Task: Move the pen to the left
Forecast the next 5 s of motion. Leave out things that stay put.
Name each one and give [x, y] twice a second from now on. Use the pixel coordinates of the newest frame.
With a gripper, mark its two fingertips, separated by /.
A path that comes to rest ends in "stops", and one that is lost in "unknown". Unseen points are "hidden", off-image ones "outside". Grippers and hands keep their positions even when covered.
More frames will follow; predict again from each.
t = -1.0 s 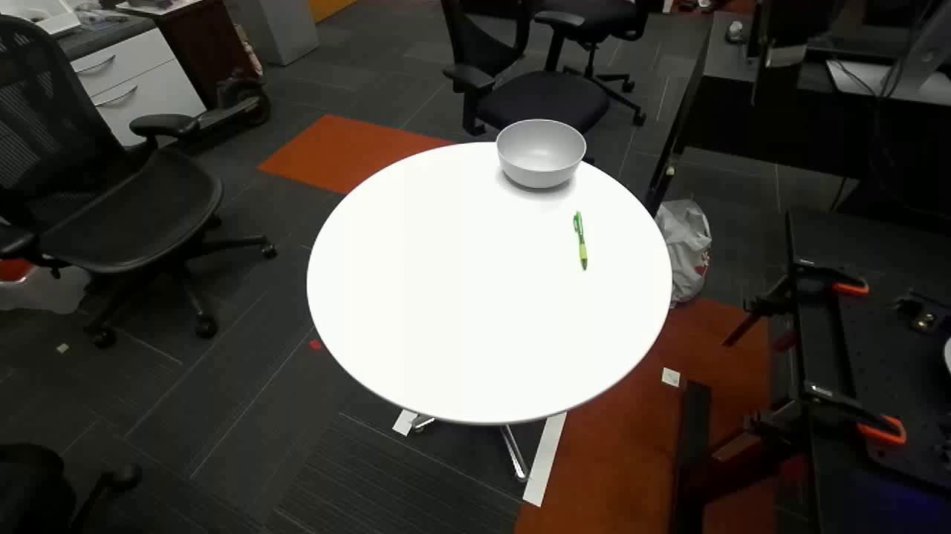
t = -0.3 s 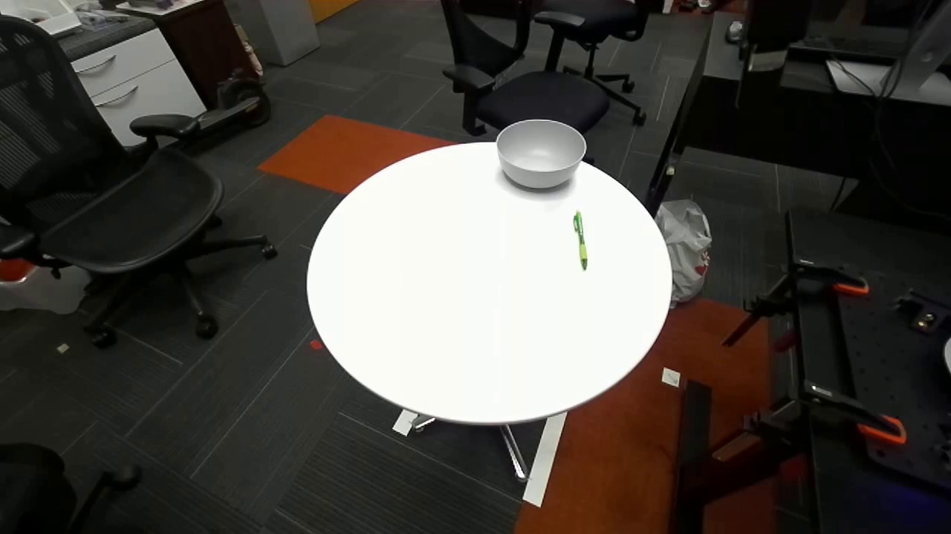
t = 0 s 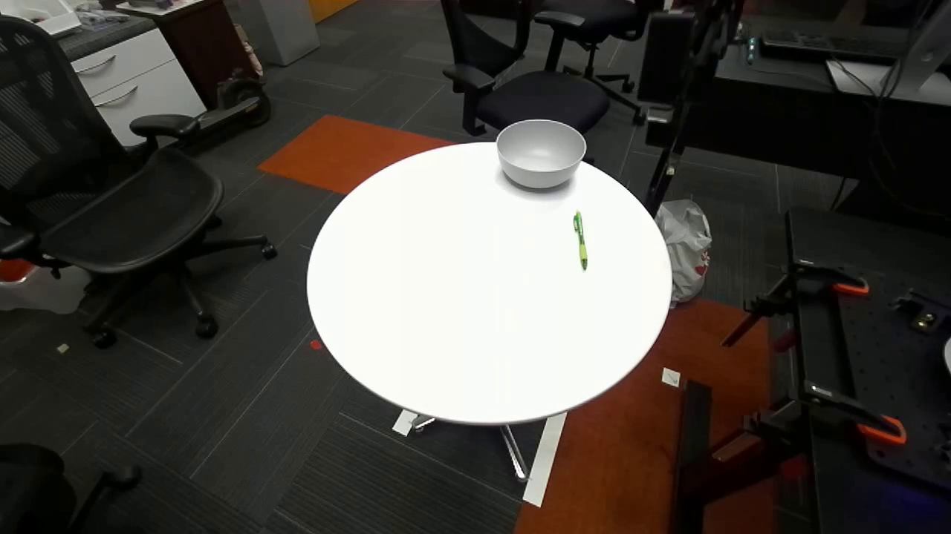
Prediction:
green pen: [581, 240] [581, 240] [581, 240] [581, 240] [581, 240] [581, 240] [576, 242] [529, 246] [465, 264] [418, 294] [414, 333]
gripper: [692, 99]/[661, 140] [653, 163]/[600, 189] [629, 198]/[574, 208] [620, 212]/[567, 218] [609, 224]/[557, 228] [594, 236]/[563, 238] [577, 238]/[571, 238] [533, 239]/[528, 240] [460, 243]/[453, 244] [416, 285]/[409, 287] [413, 322]/[406, 324]

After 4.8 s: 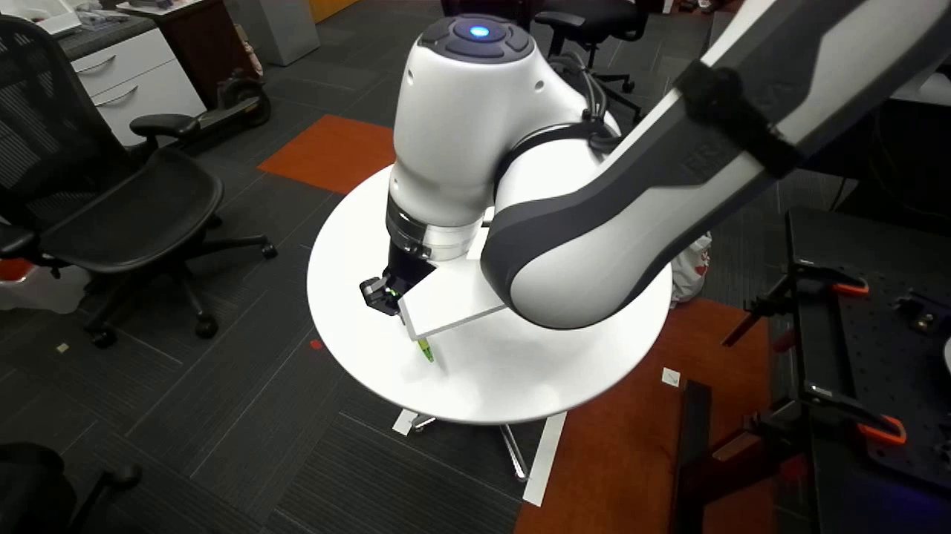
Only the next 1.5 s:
green pen: [412, 326] [417, 343] stops
gripper: [412, 313]/[405, 315] [416, 328]/[410, 331] [426, 328]/[403, 336] [432, 306]/[374, 324]

